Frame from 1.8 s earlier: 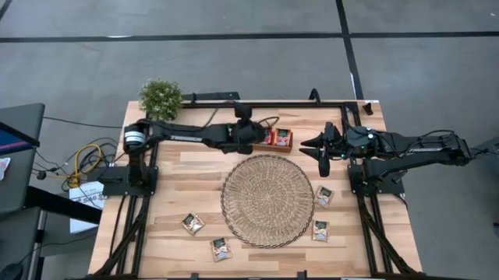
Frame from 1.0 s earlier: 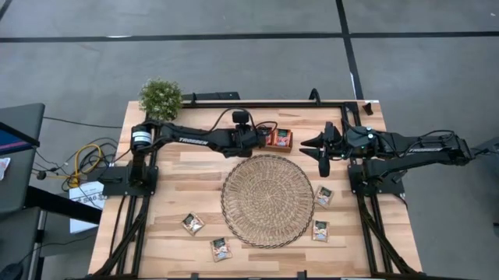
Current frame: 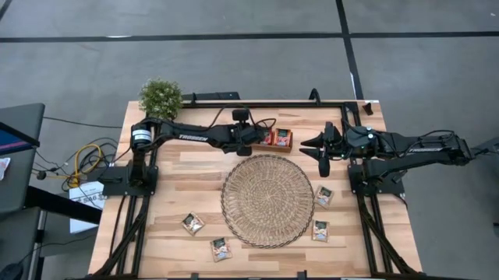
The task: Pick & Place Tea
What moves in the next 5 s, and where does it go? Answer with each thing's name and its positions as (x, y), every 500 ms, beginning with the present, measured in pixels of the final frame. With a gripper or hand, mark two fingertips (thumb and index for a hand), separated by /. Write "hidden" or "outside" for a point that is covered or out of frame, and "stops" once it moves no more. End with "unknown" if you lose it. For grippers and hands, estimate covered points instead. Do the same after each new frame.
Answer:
robot's left gripper: (248, 126)/(248, 126) (248, 124)/(248, 128) (248, 123)/(248, 129) (240, 113)/(240, 119) (223, 160)/(225, 168) (204, 200)/(206, 208) (188, 212)/(193, 218) (188, 219)/(191, 223) stops
robot's right gripper: (299, 149)/(300, 144) (299, 149)/(300, 144) (299, 149)/(300, 144) (299, 149)/(300, 144) (299, 151)/(300, 146) (300, 158)/(300, 153) (301, 165)/(301, 159) (314, 164)/(313, 158) (328, 161)/(326, 156) (324, 164)/(323, 159) (325, 164)/(323, 159)

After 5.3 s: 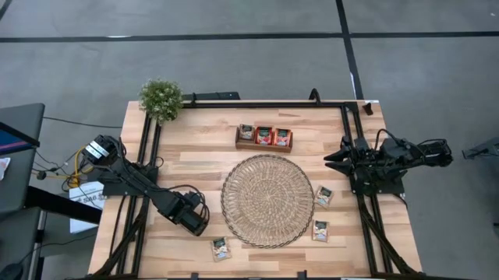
robot's left gripper: (187, 219)/(189, 220) (187, 213)/(187, 213) (206, 175)/(206, 175) (240, 124)/(240, 124) (251, 125)/(251, 125) (249, 120)/(249, 120) (247, 123)/(247, 123) (248, 125)/(248, 125) (247, 124)/(247, 124) (247, 123)/(247, 126) (243, 114)/(243, 118)

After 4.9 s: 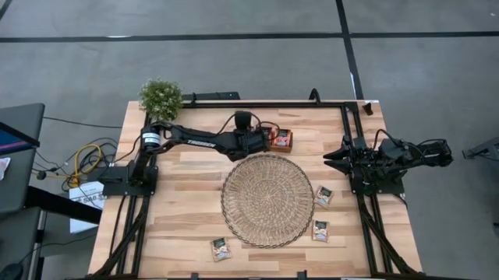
robot's left gripper: (244, 117)/(244, 121) (246, 132)/(247, 138) (224, 202)/(226, 209) (219, 227)/(221, 233) (217, 235)/(219, 241) (218, 238)/(220, 244) (215, 230)/(218, 236) (213, 219)/(216, 225) (216, 221)/(218, 226) (214, 225)/(218, 230) (210, 225)/(214, 230)

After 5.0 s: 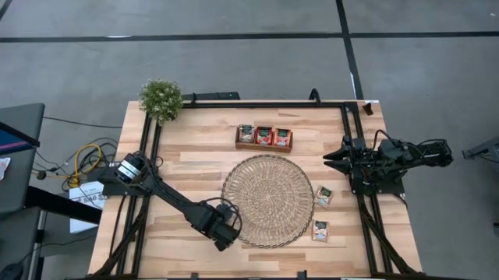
passer-by's hand: outside outside outside outside outside outside outside outside (186, 2)/(193, 4) outside (479, 16)/(488, 23)
robot's left gripper: (210, 225)/(214, 230) (211, 226)/(212, 228) (203, 207)/(203, 207) (232, 160)/(232, 160) (242, 118)/(242, 118) (245, 126)/(245, 126) stops

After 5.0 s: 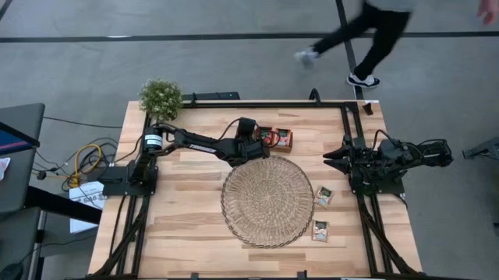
robot's left gripper: (247, 124)/(246, 128) (252, 111)/(253, 116) (210, 140)/(214, 145) (196, 170)/(200, 173) (198, 163)/(201, 167) (199, 159)/(201, 164) (197, 155)/(199, 160) (196, 155)/(199, 160) (197, 155)/(199, 160) (204, 158)/(206, 162) (227, 161)/(229, 164)
robot's right gripper: (323, 161)/(322, 157) (323, 162)/(322, 158) (323, 171)/(321, 166) (325, 187)/(325, 183) (329, 191)/(330, 188) (324, 198)/(327, 192) (325, 195)/(330, 186) (328, 196)/(333, 188) (330, 193)/(331, 191) (323, 181)/(323, 181) (291, 159)/(291, 159)

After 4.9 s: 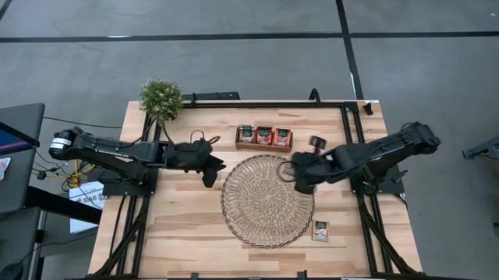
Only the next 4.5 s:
beige tea bag: hidden (250, 158) (248, 154) (246, 151) (244, 150) (243, 150) (243, 150) (242, 149) (246, 143) (253, 133)
robot's left gripper: (224, 162)/(226, 165) (232, 158)/(234, 160) (234, 152)/(235, 153) (235, 145)/(236, 146) (238, 147)/(240, 149) (238, 145)/(240, 146) (238, 145)/(239, 146) (240, 145)/(240, 145) (236, 132)/(236, 132) (253, 126)/(253, 126)
robot's right gripper: (299, 162)/(299, 162) (258, 154)/(258, 154) (244, 153)/(244, 153) (246, 153)/(246, 153) (246, 150)/(246, 150) (244, 150)/(244, 150) (244, 150)/(244, 150) (244, 151)/(244, 150) (275, 152)/(275, 143) (300, 152)/(302, 146)

